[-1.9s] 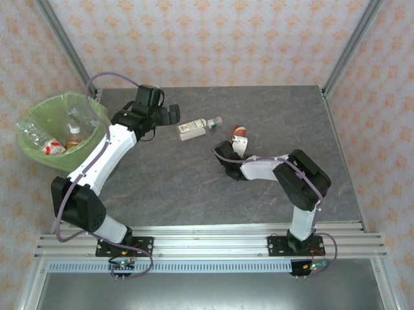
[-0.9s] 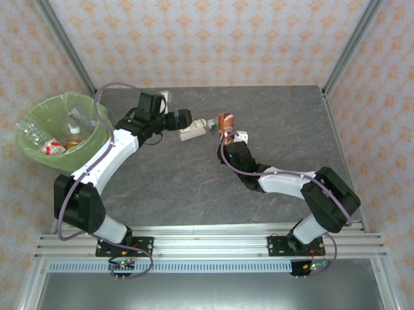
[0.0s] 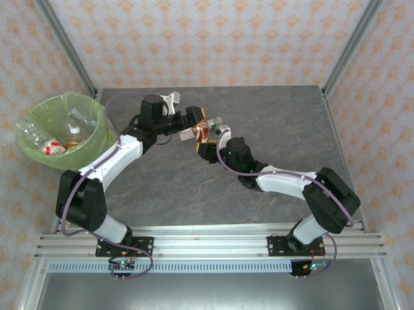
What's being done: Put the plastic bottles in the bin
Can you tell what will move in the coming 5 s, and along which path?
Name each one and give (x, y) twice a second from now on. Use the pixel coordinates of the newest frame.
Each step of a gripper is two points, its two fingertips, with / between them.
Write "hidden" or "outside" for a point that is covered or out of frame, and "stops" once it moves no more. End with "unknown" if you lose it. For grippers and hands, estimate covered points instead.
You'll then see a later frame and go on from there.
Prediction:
brown-labelled bottle: (200, 129) (195, 127) (195, 127) (193, 127) (188, 127) (165, 110) (126, 106) (86, 102) hidden hidden (91, 125)
robot's left gripper: (189, 121)/(204, 114) (194, 120)/(205, 114) (195, 120)/(203, 116) (193, 120)/(202, 117) (185, 118)/(195, 115) (155, 98)/(169, 96) (114, 81)/(131, 78) (63, 87)/(81, 79) (50, 102)/(67, 90) (67, 108)/(91, 90) (132, 90)/(159, 88)
robot's right gripper: (199, 144)/(204, 143) (193, 142)/(199, 141) (193, 142)/(199, 141) (191, 143)/(204, 140) (205, 137)/(226, 134) (229, 133)/(250, 140) (231, 134)/(252, 142) (231, 135)/(251, 143) stops

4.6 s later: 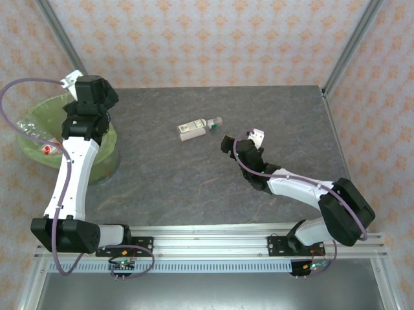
clear square bottle with white label: (198, 128) (198, 128) (198, 128) (198, 128) (197, 127) (196, 127) (193, 124) (184, 115) (166, 101) (138, 89) (100, 83)
robot's left gripper: (76, 105)/(101, 89) (144, 90)/(170, 91) (171, 99)/(192, 108) (182, 113)/(199, 123) (186, 123)/(201, 133) (190, 127)/(201, 135) (187, 125)/(197, 131) (176, 120)/(187, 124) (162, 110)/(175, 112) (130, 99)/(146, 99) (101, 98)/(118, 94)
robot's right gripper: (229, 137)/(250, 144) (229, 137)/(250, 145) (230, 138)/(251, 145) (231, 138)/(252, 145) (233, 138)/(254, 145) (235, 136)/(256, 144) (235, 137)/(256, 145) (231, 139)/(254, 143) (213, 146)/(233, 142) (206, 147)/(224, 140) (205, 148)/(224, 140)

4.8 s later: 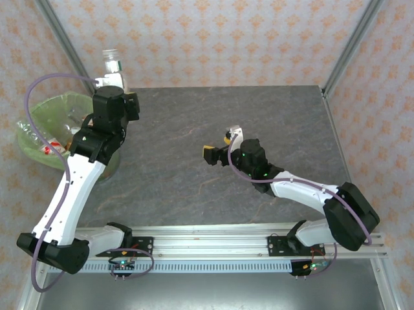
clear square bottle with white label: (117, 83) (75, 84) (51, 100) (50, 124) (52, 135) stops
robot's left gripper: (113, 97)/(129, 95) (78, 101)/(94, 93) (56, 118)/(67, 106) (56, 128)/(75, 105) (90, 103)/(115, 88) (131, 108)/(157, 108) (133, 131)/(157, 134) (127, 141)/(149, 141) (121, 146)/(144, 143) stops
robot's right gripper: (205, 147)/(224, 139) (203, 149)/(222, 140) (202, 150)/(220, 141) (201, 151)/(220, 142) (203, 150)/(222, 141) (225, 140)/(248, 136) (266, 134)/(290, 139) (287, 135)/(310, 145) (288, 145)/(311, 153) (283, 146)/(305, 152) (281, 140)/(302, 146)

